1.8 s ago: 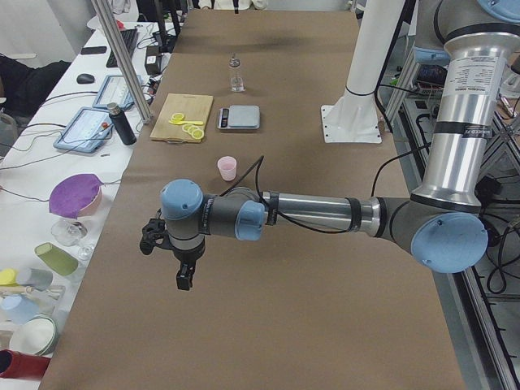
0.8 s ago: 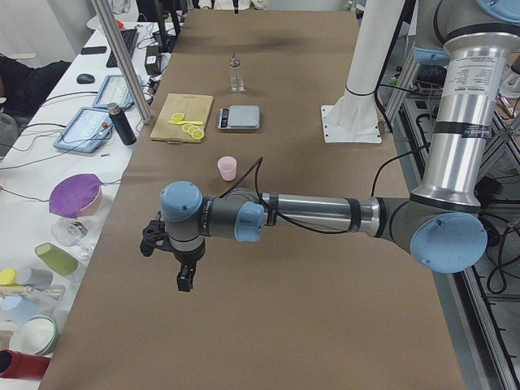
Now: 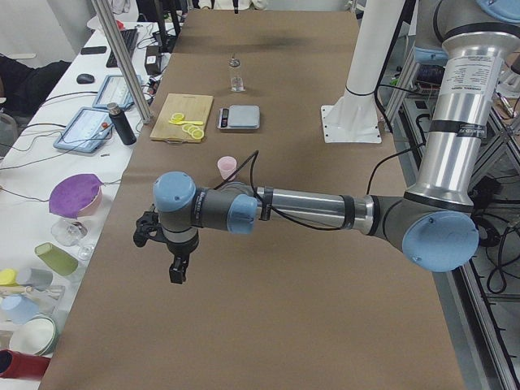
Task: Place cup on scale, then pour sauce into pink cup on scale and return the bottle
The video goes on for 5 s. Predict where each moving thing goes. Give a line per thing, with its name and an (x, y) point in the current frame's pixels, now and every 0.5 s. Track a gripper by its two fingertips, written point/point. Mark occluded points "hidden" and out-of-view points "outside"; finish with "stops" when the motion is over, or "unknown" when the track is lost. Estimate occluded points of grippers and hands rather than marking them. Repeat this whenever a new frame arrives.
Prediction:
pink cup: (227, 168) (227, 168) (227, 168) (227, 168) (227, 168) (227, 168) (228, 156) (229, 131) (230, 107) (235, 104) (240, 106)
robot's left gripper: (183, 279)/(192, 250) (173, 223)/(184, 202) (206, 179)/(211, 162) (221, 176)/(223, 159) (220, 180)/(222, 166) (225, 179)/(226, 165) (228, 171)/(228, 170) (223, 142)/(223, 141) (232, 109)/(232, 108) (238, 108)/(238, 108) (244, 110)/(244, 109)

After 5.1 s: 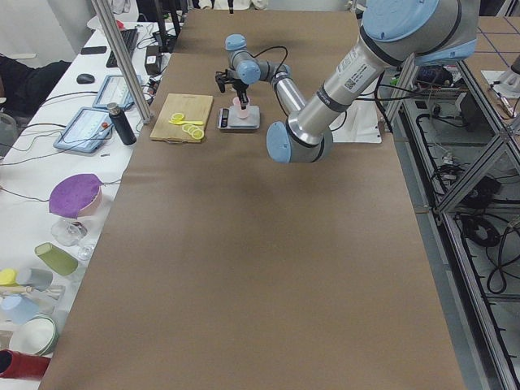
robot's left gripper: (244, 110)/(244, 109) (243, 110)/(238, 100) (232, 123)/(228, 108) (223, 135)/(221, 120) (221, 147)/(221, 132) (220, 153)/(220, 137) stops
robot's right gripper: (234, 13)/(234, 7) (230, 10)/(230, 4) (224, 8)/(222, 1) (233, 20)/(230, 12) (251, 38)/(249, 30) (259, 58)/(256, 49) (255, 69)/(252, 60) (249, 76)/(247, 66) (244, 80)/(242, 70) (239, 80)/(237, 70) (235, 81)/(234, 70)

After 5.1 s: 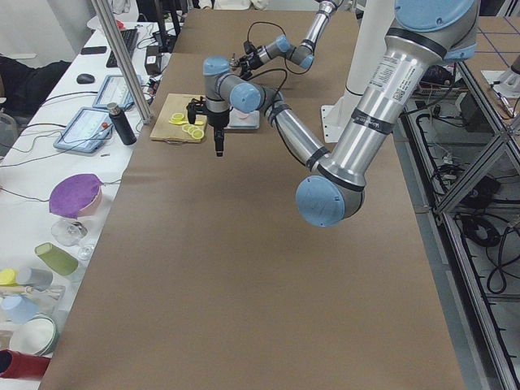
clear glass sauce bottle: (236, 76) (235, 71) (234, 66) (233, 62) (235, 63) (238, 64) (239, 64) (238, 65) (237, 67) stops
robot's right gripper: (235, 81)/(233, 70) (233, 81)/(231, 71) (228, 78)/(227, 70) (224, 72)/(221, 62) (229, 75)/(226, 63) (233, 72)/(230, 60) (236, 70)/(235, 60) (235, 72)/(234, 63) (232, 71)/(232, 62) (232, 75)/(230, 63) (232, 80)/(230, 67)

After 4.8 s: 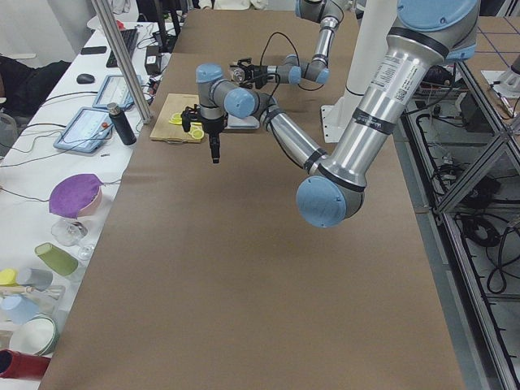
clear glass sauce bottle: (237, 75) (237, 63) (237, 53) (237, 57) (237, 59) stops
robot's right gripper: (232, 79)/(231, 67) (232, 71)/(230, 59) (233, 59)/(233, 50) (233, 61)/(234, 54) (233, 62)/(234, 56) (234, 63)/(234, 57) (234, 63)/(234, 57) (237, 62)/(237, 53) (240, 61)/(240, 52) (249, 55)/(248, 47) (258, 41)/(256, 33)

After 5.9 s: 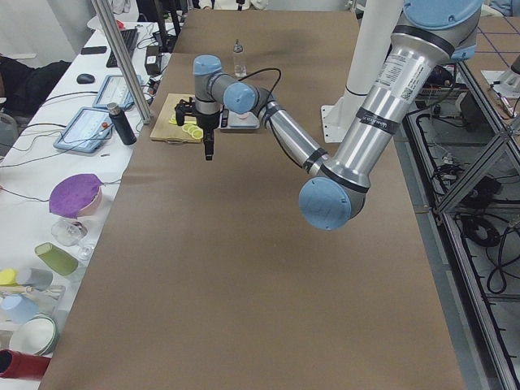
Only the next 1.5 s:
robot's left gripper: (209, 161)/(209, 145) (182, 190)/(186, 170) (179, 263)/(185, 234) (186, 284)/(191, 253)
robot's right gripper: (241, 11)/(239, 3) (243, 11)/(242, 4) (246, 7)/(247, 2) (249, 6)/(250, 1)

